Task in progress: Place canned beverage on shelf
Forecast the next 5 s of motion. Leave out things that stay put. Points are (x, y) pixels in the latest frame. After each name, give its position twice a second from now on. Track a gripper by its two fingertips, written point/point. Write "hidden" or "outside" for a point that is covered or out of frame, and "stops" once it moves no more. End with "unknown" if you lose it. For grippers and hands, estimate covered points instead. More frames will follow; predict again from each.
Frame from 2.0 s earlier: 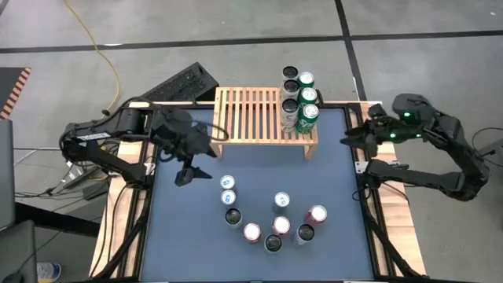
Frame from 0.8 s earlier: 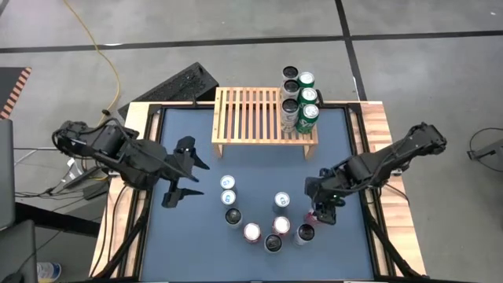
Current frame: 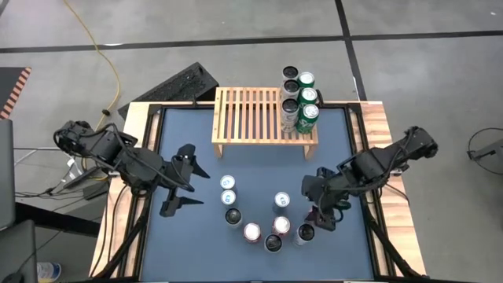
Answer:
tall silver can with black lid: (234, 219) (234, 219) (234, 219) (234, 219) (234, 219) (234, 219) (226, 233) (220, 218) (217, 185) (213, 152) (217, 131)
robot's left gripper: (211, 181)/(204, 204) (211, 196)/(202, 220) (232, 200)/(223, 224) (235, 196)/(232, 218) (243, 204)/(244, 225) (237, 206)/(241, 226) (233, 217)/(235, 231) (224, 236)/(217, 253) (200, 168)/(196, 186) (212, 139)/(207, 155) (218, 110)/(212, 123)
robot's right gripper: (310, 219)/(311, 205) (307, 233)/(309, 219) (308, 233)/(311, 217) (314, 231)/(318, 215) (311, 237)/(316, 222) (312, 237)/(317, 222) (311, 237)/(316, 222) (300, 230)/(305, 215) (288, 222)/(294, 208) (282, 219)/(288, 205) (280, 216)/(288, 204)

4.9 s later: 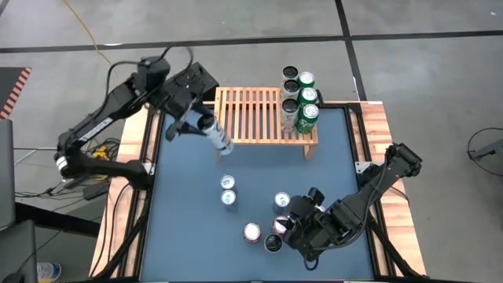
tall silver can with black lid: (215, 135) (224, 116) (225, 120) (225, 118) (225, 115) (225, 114) (225, 114) (225, 114) (225, 114) (225, 114) (234, 114)
robot's left gripper: (216, 115)/(208, 129) (226, 99)/(221, 112) (230, 107)/(223, 119) (234, 102)/(228, 118) (226, 83)/(223, 101) (196, 88)/(197, 105) (193, 96)/(202, 108) (197, 106)/(211, 118) (211, 109)/(224, 122) (215, 112)/(229, 123) (219, 110)/(234, 121)

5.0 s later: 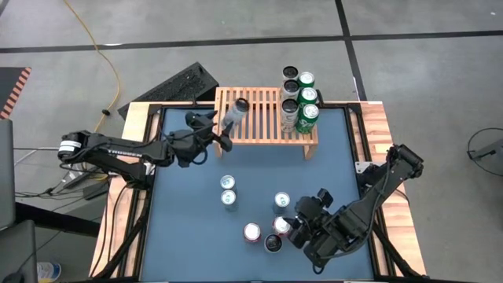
tall silver can with black lid: (235, 114) (249, 119) (257, 123) (258, 128) (258, 128) (247, 121) (229, 112) (212, 103) (211, 105) (218, 112) (222, 116)
robot's left gripper: (219, 110)/(234, 121) (235, 120)/(244, 137) (255, 116)/(255, 136) (259, 116)/(258, 133) (254, 123)/(252, 137) (249, 127)/(248, 139) (250, 118)/(247, 131) (220, 102)/(215, 115) (218, 110)/(216, 122) (226, 115)/(225, 126) (220, 114)/(221, 125)
robot's right gripper: (288, 216)/(297, 204) (289, 216)/(297, 204) (288, 218)/(297, 206) (291, 219)/(300, 207) (292, 217)/(301, 205) (291, 218)/(301, 206) (289, 214)/(298, 202) (286, 212)/(296, 200) (281, 209)/(290, 197) (277, 206)/(287, 194) (275, 199)/(285, 188)

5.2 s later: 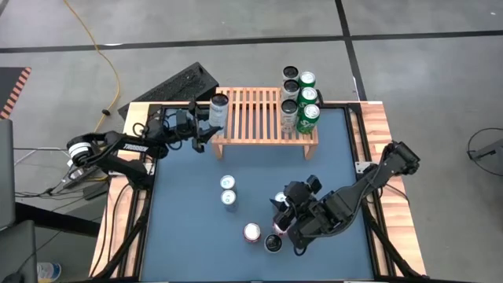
tall silver can with black lid: (219, 114) (223, 114) (224, 115) (225, 115) (226, 120) (215, 127) (201, 136) (192, 154) (204, 162) (220, 182) (224, 184)
robot's left gripper: (218, 113)/(219, 126) (221, 114)/(224, 126) (222, 114)/(224, 126) (224, 116)/(226, 127) (228, 126)/(229, 137) (225, 125)/(224, 136) (206, 136)/(195, 149) (200, 156)/(183, 169) (209, 164)/(191, 174) (221, 184)/(206, 188) (223, 186)/(210, 190)
robot's right gripper: (275, 197)/(284, 186) (273, 193)/(283, 182) (273, 190)/(283, 179) (273, 190)/(283, 179) (273, 190)/(283, 179) (272, 187)/(282, 176) (248, 174)/(254, 159) (230, 162)/(234, 137) (224, 162)/(225, 134) (248, 175)/(246, 146) (246, 185)/(241, 157)

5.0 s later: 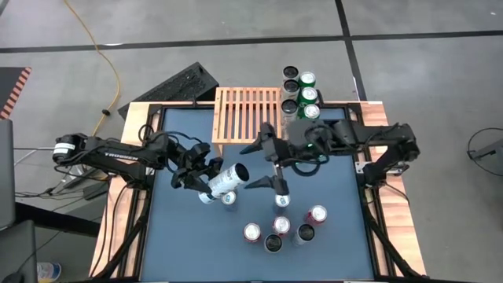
tall silver can with black lid: (224, 184) (223, 186) (223, 187) (223, 188) (227, 174) (230, 158) (253, 120) (260, 97) (265, 87) (269, 84) (271, 83)
robot's left gripper: (223, 186)/(210, 190) (222, 189)/(209, 193) (223, 189)/(209, 192) (223, 188)/(210, 192) (226, 181)/(212, 184) (222, 183)/(206, 186) (221, 190)/(205, 193) (223, 185)/(210, 188) (228, 170)/(217, 173) (232, 153)/(222, 156) (232, 150)/(222, 153)
robot's right gripper: (247, 184)/(241, 156) (241, 193)/(234, 166) (240, 187)/(235, 170) (238, 182)/(235, 172) (242, 167)/(240, 157) (246, 153)/(244, 142) (257, 110)/(258, 101) (257, 91)/(259, 83) (263, 76)/(265, 69) (267, 71)/(269, 65) (268, 72)/(270, 66)

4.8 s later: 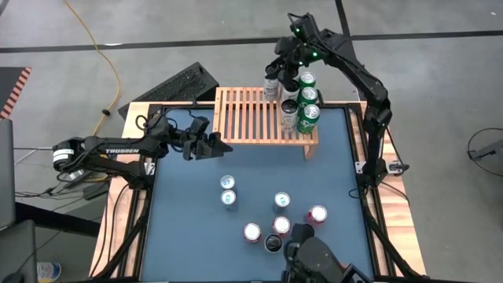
robot's left gripper: (232, 150)/(222, 153) (232, 150)/(222, 153) (231, 151)/(221, 155) (231, 152)/(221, 156) (225, 167)/(213, 173) (220, 179)/(209, 187) (218, 185)/(207, 193) (219, 184)/(208, 192) stops
robot's right gripper: (269, 72)/(271, 66) (270, 72)/(272, 67) (269, 74)/(272, 64) (268, 65)/(272, 53) (281, 102)/(282, 85) (286, 170)/(288, 154) (296, 221)/(303, 207) (308, 233)/(321, 224) (304, 233)/(321, 222) stops

